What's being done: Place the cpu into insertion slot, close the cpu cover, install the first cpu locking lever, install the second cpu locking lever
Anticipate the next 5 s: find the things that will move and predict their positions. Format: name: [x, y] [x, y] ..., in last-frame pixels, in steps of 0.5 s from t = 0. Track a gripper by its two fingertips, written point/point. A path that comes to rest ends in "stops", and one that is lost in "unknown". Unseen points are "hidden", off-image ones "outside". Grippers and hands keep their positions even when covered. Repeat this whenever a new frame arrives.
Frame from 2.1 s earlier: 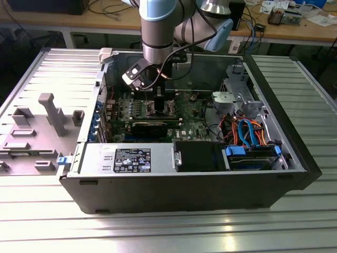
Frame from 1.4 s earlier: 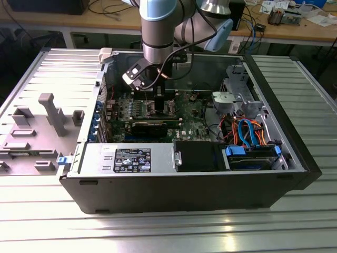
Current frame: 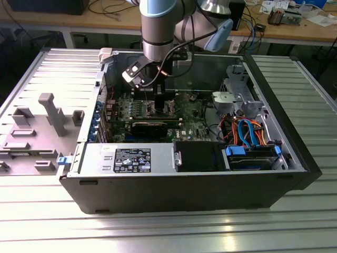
gripper: [160, 113]/[159, 99] [160, 111]/[159, 97] [160, 108]/[159, 100] [159, 104]/[159, 104] stops

